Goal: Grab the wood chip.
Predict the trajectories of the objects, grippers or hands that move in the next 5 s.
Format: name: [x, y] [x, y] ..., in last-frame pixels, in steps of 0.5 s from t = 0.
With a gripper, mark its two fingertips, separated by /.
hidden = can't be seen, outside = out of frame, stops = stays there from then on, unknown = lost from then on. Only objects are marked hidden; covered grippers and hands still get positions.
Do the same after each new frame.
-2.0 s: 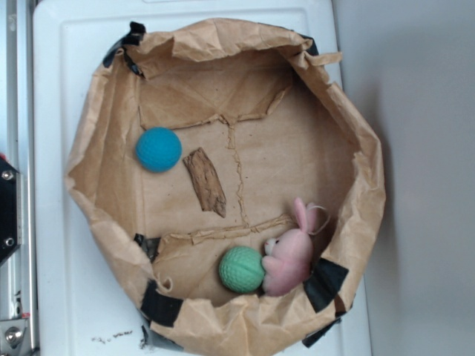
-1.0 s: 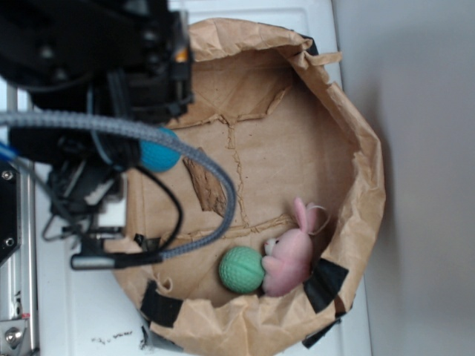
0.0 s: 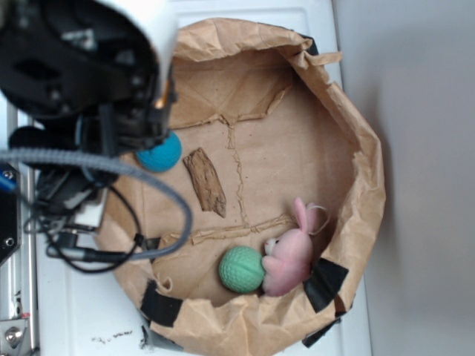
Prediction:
robot's right gripper: [110, 117]/[90, 214] [78, 150]/[51, 234] [107, 145]/[84, 235] [173, 113]/[156, 201] [192, 136]/[167, 217] [196, 135]/[171, 215] [229, 136]/[199, 200] [181, 167]/[144, 231] [193, 166]/[160, 230] [182, 187]/[149, 246] [167, 200]/[140, 253]

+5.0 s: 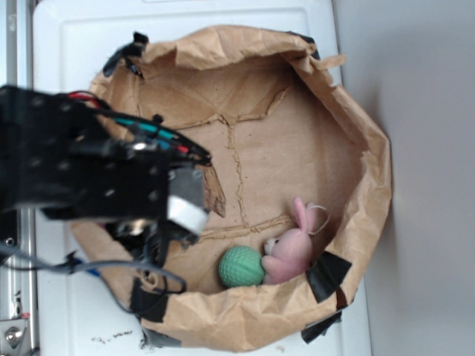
blue ball: hidden [149, 165] [167, 170] [174, 172] hidden [174, 171] [170, 169] [171, 171] [171, 171] hidden hidden
robot's right gripper: [167, 200]/[140, 253] [126, 222]/[112, 252] [131, 204]/[102, 263] [192, 150]/[160, 215] [225, 125]/[194, 188] [268, 127]/[244, 183] [245, 146]/[231, 179] [233, 146]/[205, 205] [227, 153]/[194, 216] [216, 176]/[185, 235] [213, 184]/[183, 242]

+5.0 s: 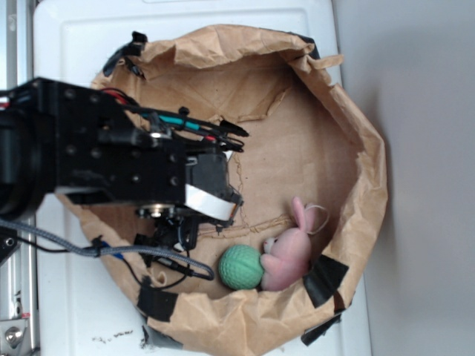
green ball: [241, 268] [224, 257] [218, 257] [221, 254] [215, 280] [204, 307] [209, 291] [207, 300] [206, 298] [210, 280] [212, 282]
robot's right gripper: [213, 184]/[183, 242] [216, 185]/[188, 242] [217, 185]/[193, 235] [214, 193]/[201, 219] [218, 186]/[209, 204] [203, 170]/[193, 192] [200, 157]/[171, 208] [199, 176]/[163, 232] [211, 178]/[175, 231] [217, 185]/[180, 234] [213, 193]/[190, 224]

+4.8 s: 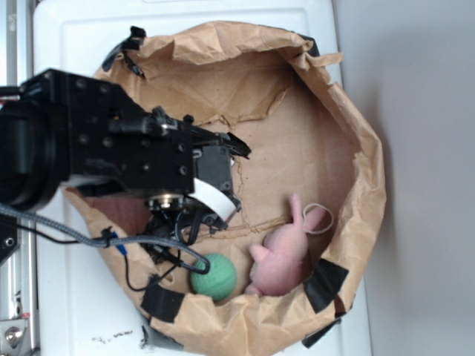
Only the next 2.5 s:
green ball: [213, 277] [209, 290] [207, 300] [207, 303] [204, 305] [204, 306]
robot's right gripper: [215, 190]/[187, 228] [212, 198]/[197, 217] [208, 201]/[192, 220] [199, 182]/[157, 229] [201, 170]/[151, 215] [199, 168]/[163, 203]

